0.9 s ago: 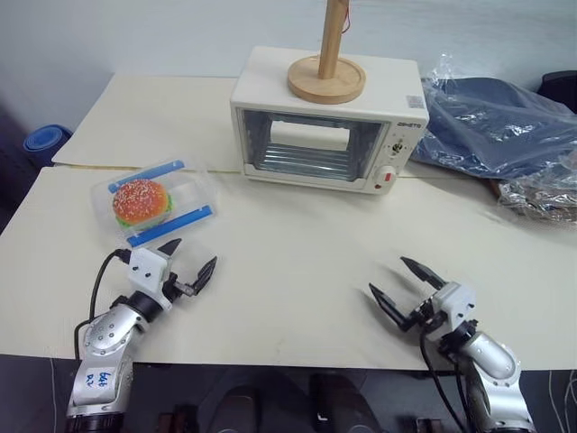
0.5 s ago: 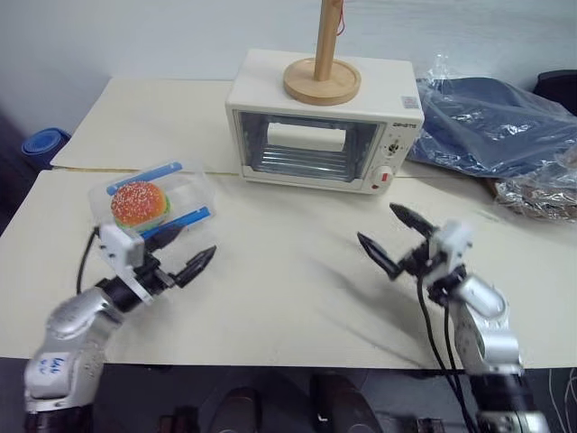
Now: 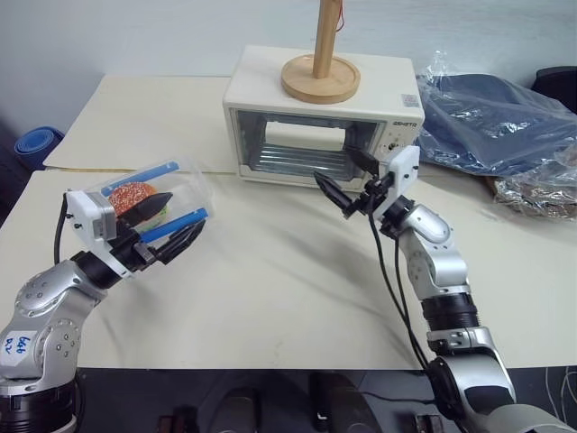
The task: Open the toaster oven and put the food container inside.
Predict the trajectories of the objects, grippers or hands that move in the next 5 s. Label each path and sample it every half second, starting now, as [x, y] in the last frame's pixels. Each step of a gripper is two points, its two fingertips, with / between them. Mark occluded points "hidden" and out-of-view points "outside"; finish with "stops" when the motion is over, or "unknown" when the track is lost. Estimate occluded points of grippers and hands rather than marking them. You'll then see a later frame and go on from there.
glass toaster oven door: [304, 149] [301, 168] [300, 187] [298, 213] stops
clear container with blue clips: [149, 203] [149, 203] [149, 203] [149, 203] [146, 202] [153, 201] [150, 202] [146, 203] [163, 191] [261, 188] [297, 200]
toy sesame hamburger: [137, 205] [137, 205] hidden [138, 204] [134, 204] [141, 203] [138, 204] [134, 204] [150, 191] [244, 183] [282, 191]
left gripper: [172, 193]/[206, 219] [201, 169]/[217, 183] [233, 162]/[235, 166] [259, 216]/[261, 219] [179, 212]/[200, 224] [113, 203]/[122, 210] [93, 209]/[95, 213] [101, 211]/[102, 214] [114, 194]/[115, 197] [209, 172]/[210, 175] [249, 176]/[250, 180]
right gripper: [343, 146]/[314, 172] [337, 178]/[310, 210] [335, 206]/[309, 243] [393, 246]/[369, 280] [372, 205]/[351, 250] [356, 210]/[339, 261] [347, 210]/[330, 263] [349, 203]/[327, 254] [357, 207]/[334, 255] [388, 232]/[364, 273] [391, 238]/[365, 276]

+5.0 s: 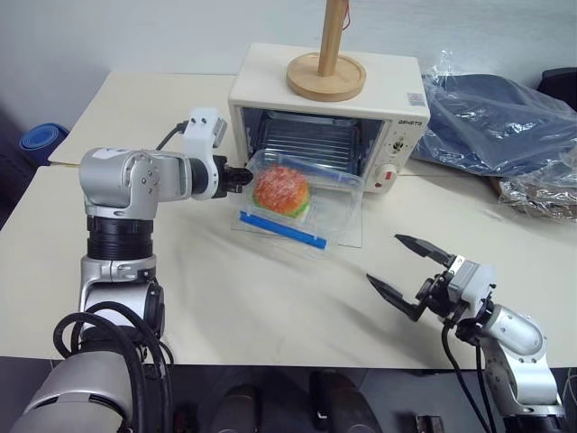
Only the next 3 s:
glass toaster oven door: [298, 215] [300, 215] [309, 215] [304, 215] [296, 214] [297, 214] [303, 171]
clear container with blue clips: [297, 200] [300, 200] [307, 185] [315, 150] [306, 143] stops
toy sesame hamburger: [281, 191] [286, 191] [290, 179] [298, 143] [288, 133] stops
left gripper: [252, 174]/[252, 178] [210, 209]/[214, 215] [268, 215]/[270, 218] [271, 177]/[273, 180] [244, 195]/[251, 203] [211, 232]/[217, 267] [169, 186]/[194, 218]
right gripper: [394, 235]/[366, 274] [353, 276]/[344, 300] [323, 231]/[322, 235] [318, 177]/[317, 180] [322, 189]/[320, 193] [353, 226]/[352, 229] [362, 198]/[359, 202]

